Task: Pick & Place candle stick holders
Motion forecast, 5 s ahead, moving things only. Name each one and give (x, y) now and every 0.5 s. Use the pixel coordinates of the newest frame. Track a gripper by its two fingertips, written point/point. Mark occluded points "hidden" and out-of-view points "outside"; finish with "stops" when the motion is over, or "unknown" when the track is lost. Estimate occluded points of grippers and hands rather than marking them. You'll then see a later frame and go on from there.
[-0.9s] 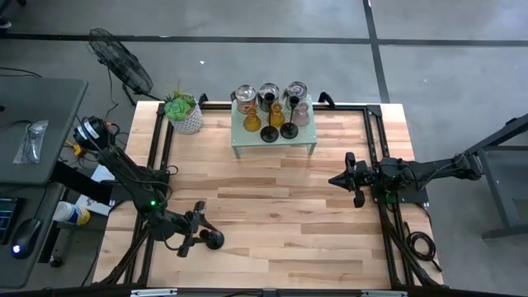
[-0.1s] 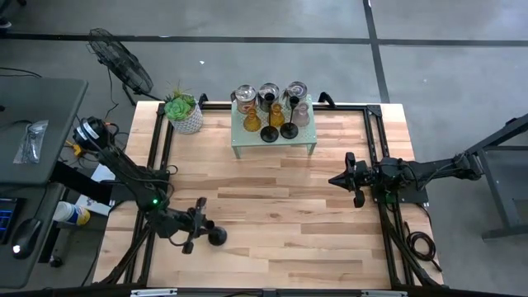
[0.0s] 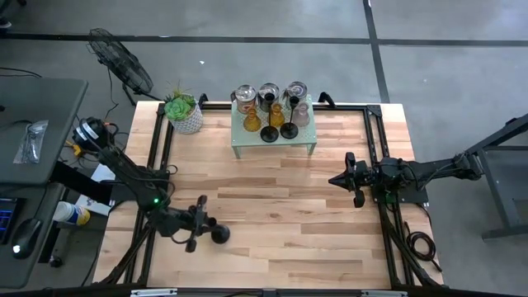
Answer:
black candlestick holder: (218, 230) (235, 199) (238, 151) (239, 139) (239, 126) stops
robot's left gripper: (222, 229)/(222, 230) (238, 195)/(238, 195) (242, 144)/(242, 144) (244, 122)/(244, 122) (243, 118)/(243, 119) (244, 119)/(244, 119) (244, 118)/(244, 118) (243, 118)/(244, 119) (243, 119)/(246, 120) (241, 120)/(248, 124) (227, 120)/(239, 128)

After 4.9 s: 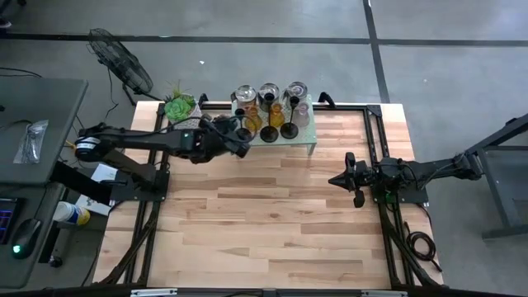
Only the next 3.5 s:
robot's left gripper: (231, 119)/(243, 127) (230, 145)/(237, 155) (224, 165)/(223, 178) (213, 163)/(212, 176) (209, 165)/(208, 178) stops

